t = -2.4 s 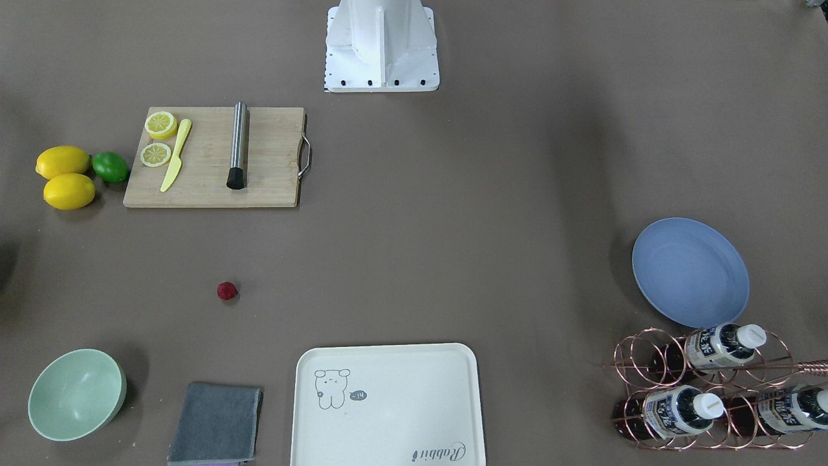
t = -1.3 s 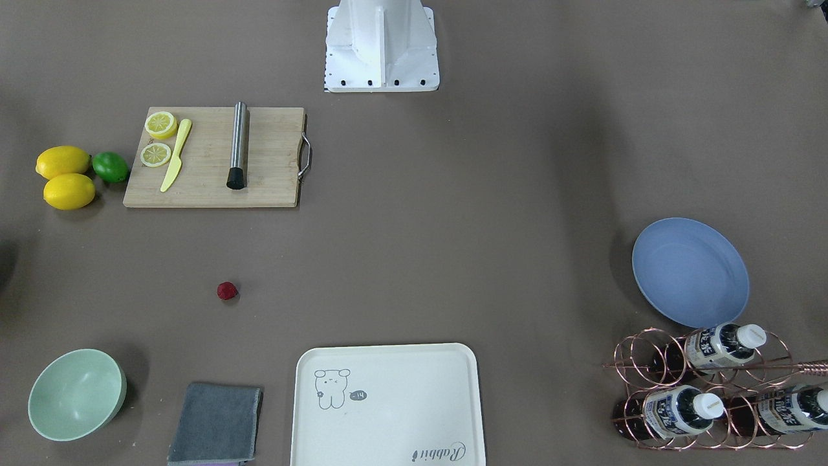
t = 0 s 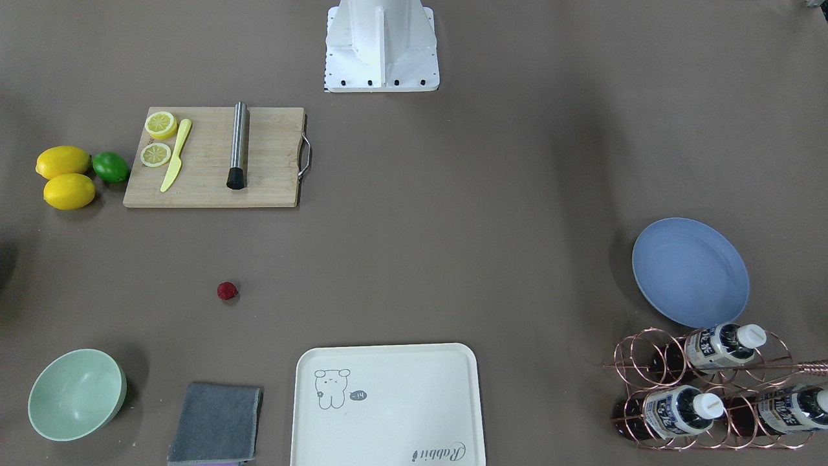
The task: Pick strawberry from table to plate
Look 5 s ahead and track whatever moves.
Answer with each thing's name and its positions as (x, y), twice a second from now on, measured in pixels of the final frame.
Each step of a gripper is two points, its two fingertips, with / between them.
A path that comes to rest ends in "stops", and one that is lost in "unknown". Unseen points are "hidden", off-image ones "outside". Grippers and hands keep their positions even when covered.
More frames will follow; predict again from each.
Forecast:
robot's left gripper: outside outside outside outside outside outside outside/(803, 223) (811, 253)/(766, 245) (771, 261)/(730, 257) (760, 263)/(724, 260) (752, 264)/(718, 261)
robot's right gripper: outside outside outside outside outside outside outside outside outside (10, 241)/outside (14, 241)/outside

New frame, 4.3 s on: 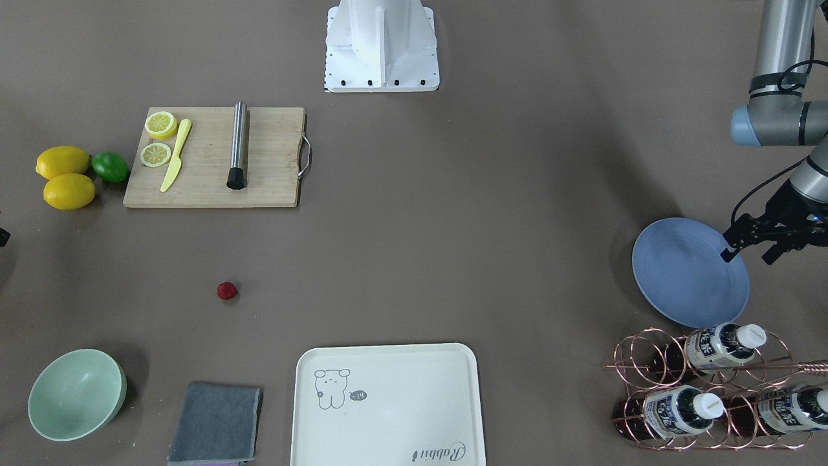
blue plate: (691, 272) (689, 271) (687, 271) (684, 268) (675, 247) (649, 228) (588, 216) (505, 212) (454, 203) (403, 193) (366, 187)
robot's left gripper: (763, 262)/(724, 259) (757, 263)/(721, 261) (746, 267)/(714, 264) (726, 264)/(721, 264) (720, 247)/(718, 247) (713, 229)/(711, 228) (638, 208)/(637, 208) (558, 208)/(556, 208) (483, 199)/(481, 199) (427, 175)/(425, 175) (418, 178)/(417, 178)
robot's right gripper: (5, 240)/outside (13, 241)/outside (14, 241)/outside (14, 241)/outside (15, 240)/outside (21, 240)/outside (59, 250)/(1, 255) (138, 260)/(82, 263) (186, 266)/(132, 269) (210, 273)/(158, 275) (228, 277)/(178, 278)

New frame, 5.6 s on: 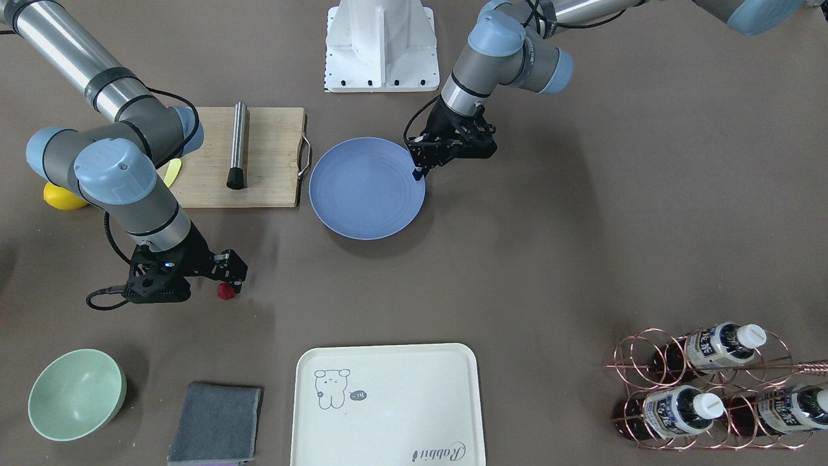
red strawberry: (226, 291) (226, 291) (226, 291) (236, 286) (259, 273) (287, 254) (322, 228) (356, 202) (371, 191) stops
robot's left gripper: (418, 178)/(416, 178) (419, 178)/(417, 178) (420, 179)/(418, 179) (441, 184)/(412, 184) (479, 189)/(441, 186) (546, 205)/(504, 199) (594, 219)/(551, 214) (645, 219)/(601, 212) (660, 218)/(616, 212) (663, 217)/(619, 211) (695, 220)/(650, 212)
robot's right gripper: (238, 289)/(190, 291) (246, 288)/(201, 291) (238, 292)/(218, 293) (237, 289)/(220, 290) (263, 278)/(245, 280) (303, 251)/(286, 253) (355, 212)/(338, 213) (377, 194)/(362, 196) (383, 193)/(364, 195) (391, 192)/(348, 195) (365, 189)/(317, 189)

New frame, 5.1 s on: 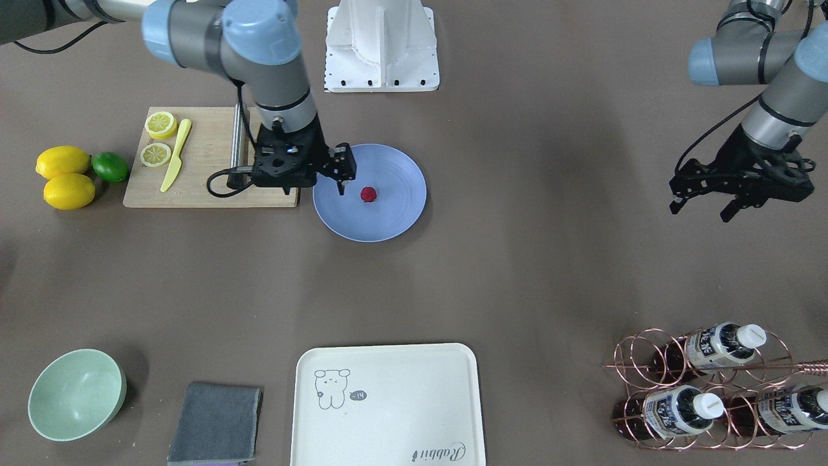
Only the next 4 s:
robot's left gripper: (720, 219)/(673, 211) outside/(781, 206) outside outside outside outside outside stops
robot's right gripper: (341, 193)/(291, 193) (209, 215)/(153, 218) (60, 218)/outside outside outside outside stops

